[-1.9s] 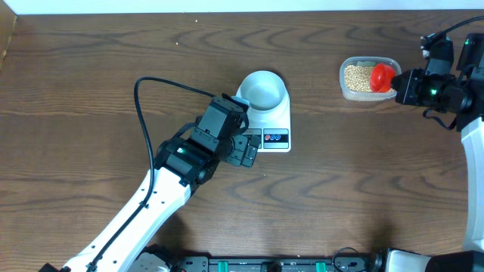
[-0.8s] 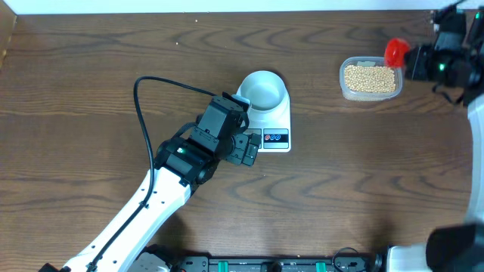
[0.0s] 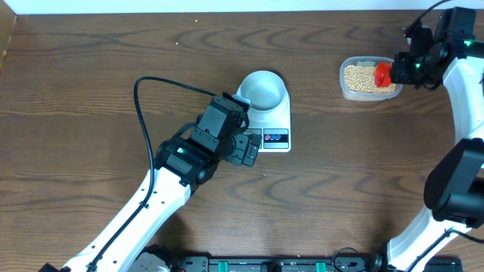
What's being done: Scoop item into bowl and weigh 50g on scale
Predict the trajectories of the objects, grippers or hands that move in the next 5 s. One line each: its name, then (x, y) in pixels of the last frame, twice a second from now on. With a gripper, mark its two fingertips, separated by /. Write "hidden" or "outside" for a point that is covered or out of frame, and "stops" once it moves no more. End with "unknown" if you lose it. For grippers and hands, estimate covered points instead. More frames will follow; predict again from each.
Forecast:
red scoop: (383, 75) (377, 76) (378, 76) (379, 76) (378, 76) (373, 76) (370, 76) (369, 77) (374, 79) (383, 76) (389, 72)
robot's right gripper: (392, 73)/(392, 73) (383, 78)/(383, 78) (381, 81)/(381, 81) (391, 79)/(391, 79) (389, 83)/(389, 83) (380, 83)/(380, 83) (378, 83)/(378, 83) (374, 88)/(374, 88) (381, 89)/(381, 89) (395, 87)/(395, 87) (402, 84)/(402, 84)

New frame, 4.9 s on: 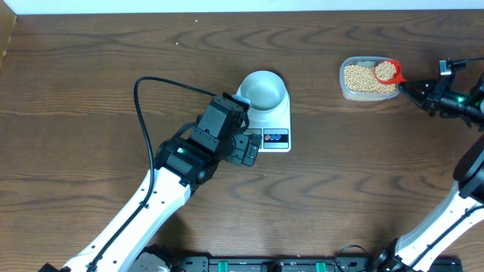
red scoop: (389, 73) (386, 66) (343, 65) (319, 69) (302, 73) (285, 78) (270, 83) stops
robot's right gripper: (401, 85)/(401, 85) (397, 79)/(397, 79) (356, 77)/(356, 77) (334, 80)/(334, 80) (318, 83)/(318, 83) (299, 85)/(299, 85) (285, 91)/(285, 91) (280, 89)/(280, 89) stops

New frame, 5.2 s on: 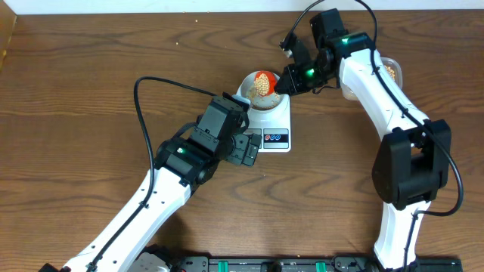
robot's right gripper: (277, 89)/(277, 89) (276, 90)/(276, 90) (281, 86)/(281, 86) (281, 87)/(281, 87) (283, 87)/(283, 87) (284, 88)/(284, 88) (281, 90)/(281, 90) (282, 89)/(282, 89) (285, 84)/(285, 84) stops

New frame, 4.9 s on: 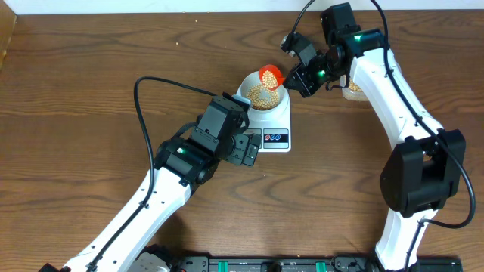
red scoop: (271, 78) (268, 78) (266, 79) (266, 79) (267, 80) (267, 80) (267, 80) (266, 80) (265, 80) (265, 81) (269, 63)
robot's right gripper: (286, 84)/(286, 84) (285, 84)/(285, 84) (281, 86)/(281, 86) (282, 86)/(282, 86) (282, 87)/(282, 87) (283, 86)/(283, 86) (283, 86)/(283, 86) (283, 86)/(283, 86) (283, 85)/(283, 85) (283, 85)/(283, 85) (289, 69)/(289, 69)

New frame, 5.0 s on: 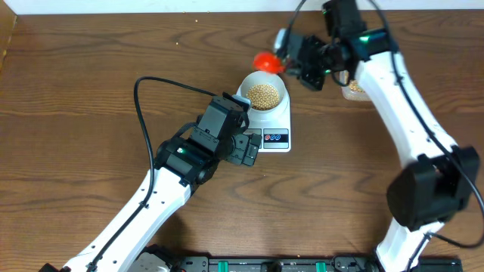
red scoop: (269, 63) (343, 27) (391, 46) (390, 65) (386, 76) (377, 79) (376, 78) (381, 73) (368, 69) (332, 73) (296, 76)
robot's right gripper: (289, 69)/(289, 69) (363, 43)/(363, 43) (399, 61)/(399, 61) (398, 77)/(398, 77) (394, 87)/(394, 87) (382, 90)/(382, 90) (381, 87)/(381, 87) (390, 84)/(390, 84) (388, 76)/(388, 76) (345, 73)/(345, 73) (307, 80)/(307, 80)

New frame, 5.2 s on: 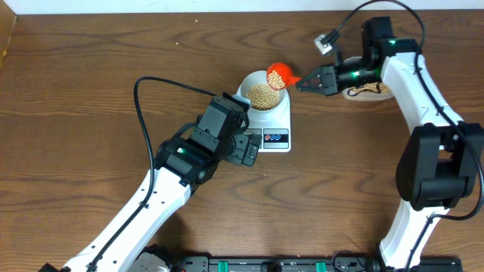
red scoop: (281, 77) (274, 87) (271, 87) (270, 86) (268, 84) (267, 84) stops
robot's right gripper: (298, 86)/(298, 86) (287, 94)/(287, 94) (284, 89)/(284, 89) stops

